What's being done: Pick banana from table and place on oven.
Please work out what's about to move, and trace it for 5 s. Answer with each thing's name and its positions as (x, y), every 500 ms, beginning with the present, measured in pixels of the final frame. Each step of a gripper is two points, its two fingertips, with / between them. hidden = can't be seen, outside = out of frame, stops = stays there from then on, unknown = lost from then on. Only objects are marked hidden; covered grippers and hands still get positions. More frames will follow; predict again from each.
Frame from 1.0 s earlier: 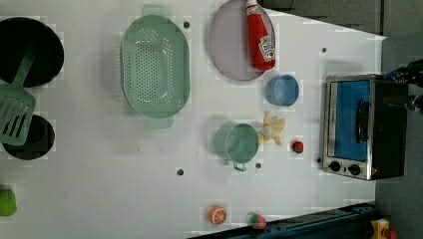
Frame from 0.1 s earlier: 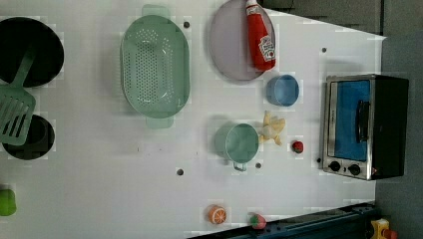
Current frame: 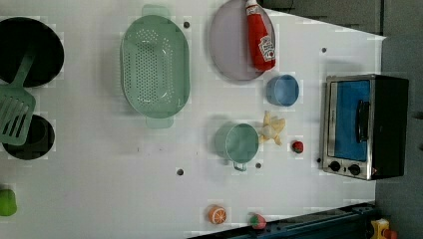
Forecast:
peeled toy banana: (272, 129) (272, 129) (272, 129) (272, 129) (272, 130) (278, 127) (317, 124) (408, 112) (419, 106) (412, 128) (398, 132)
black robot gripper: outside outside outside (262, 119)/(278, 139) (258, 131)/(266, 141) (267, 128)/(274, 137) (307, 126)/(315, 135) (399, 110)/(404, 120) outside (407, 125)/(415, 135) (403, 122)/(416, 137)

